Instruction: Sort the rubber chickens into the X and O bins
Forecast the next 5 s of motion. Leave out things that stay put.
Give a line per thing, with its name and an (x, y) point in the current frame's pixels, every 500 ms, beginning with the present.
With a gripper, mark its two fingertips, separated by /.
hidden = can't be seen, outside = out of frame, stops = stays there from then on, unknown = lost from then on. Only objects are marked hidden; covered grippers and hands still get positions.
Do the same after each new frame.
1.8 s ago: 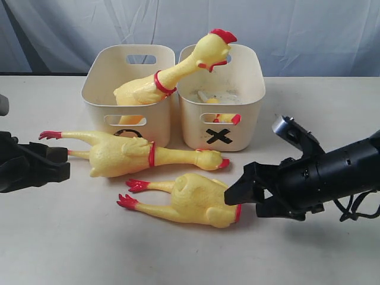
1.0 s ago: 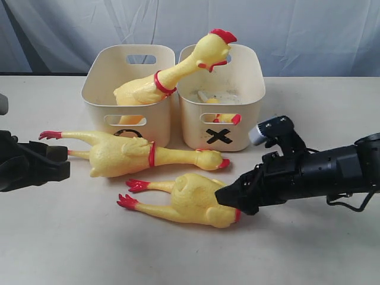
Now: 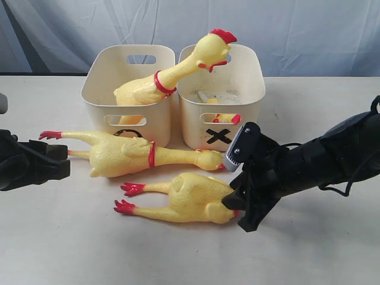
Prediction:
headless rubber chicken: (188, 200) (184, 205) (185, 210) (220, 173) (262, 129) (302, 72) (287, 65) (295, 48) (273, 36) (252, 41) (230, 46)
robot's right gripper: (214, 222)/(220, 204) (209, 229)/(214, 214) (206, 210)/(213, 197) (240, 167)/(248, 156) (298, 128)/(310, 117) (329, 74)/(344, 65) (308, 61)/(322, 53) (327, 41)/(342, 36) (295, 39)/(307, 36) (270, 45)/(280, 43) (242, 50)/(252, 49)

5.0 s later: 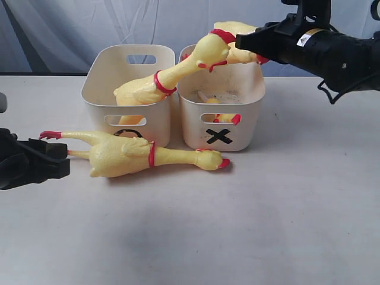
headless rubber chicken: (230, 46) (226, 51) (227, 87) stops
robot's left gripper: (41, 148)/(66, 150) (41, 148)/(66, 150) (41, 148)/(66, 150) (41, 146)/(66, 149) (43, 117)/(68, 120) (94, 130)/(113, 145) (164, 157)/(165, 184) (186, 156)/(186, 179) (184, 152)/(184, 174) (186, 145)/(186, 167) (182, 152)/(183, 173)
robot's right gripper: (242, 50)/(252, 49) (237, 56)/(247, 58) (229, 58)/(253, 64) (238, 25)/(265, 26) (262, 37)/(263, 37) (268, 61)/(268, 61) (268, 65)/(268, 65) (268, 64)/(268, 64) (268, 61)/(268, 61) stops

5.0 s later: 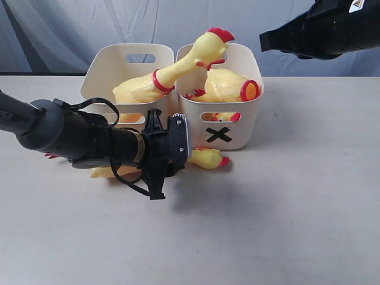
whole rubber chicken: (131, 155) (128, 156) (99, 162) (55, 164) (18, 123) (47, 34) (75, 19) (60, 4) (78, 1) (85, 7) (89, 8)
robot's left gripper: (182, 152)/(183, 173) (176, 155)/(177, 170) (156, 154)/(158, 168) (121, 145)/(127, 159) (69, 86)/(81, 98) outside outside outside outside outside outside

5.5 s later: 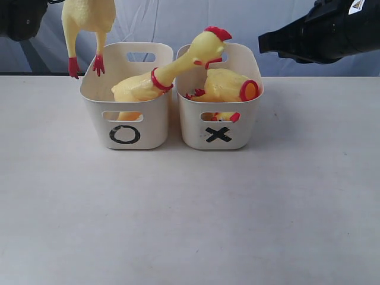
whole rubber chicken: (88, 3) (91, 5) (94, 7) (99, 13) (104, 25) (119, 41) (134, 57) (143, 66) stops
robot's left gripper: outside outside outside outside outside outside outside/(144, 3) (126, 0)/(148, 6) outside outside outside
robot's right gripper: (266, 66)/(266, 66) (266, 66)/(266, 66) (266, 66)/(266, 66) (266, 66)/(266, 66) (266, 66)/(266, 66) (266, 66)/(266, 66) (264, 66)/(264, 66) (264, 66)/(264, 66) (265, 66)/(265, 66) (266, 66)/(266, 66) (268, 47)/(268, 47)

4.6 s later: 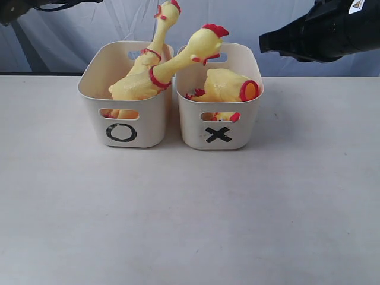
robot's left gripper: outside (52, 5)/(52, 5) outside outside outside outside outside outside outside outside outside
robot's right gripper: (267, 64)/(267, 64) (268, 42)/(268, 42) (271, 31)/(271, 31) (271, 32)/(271, 32) outside outside outside outside outside outside outside

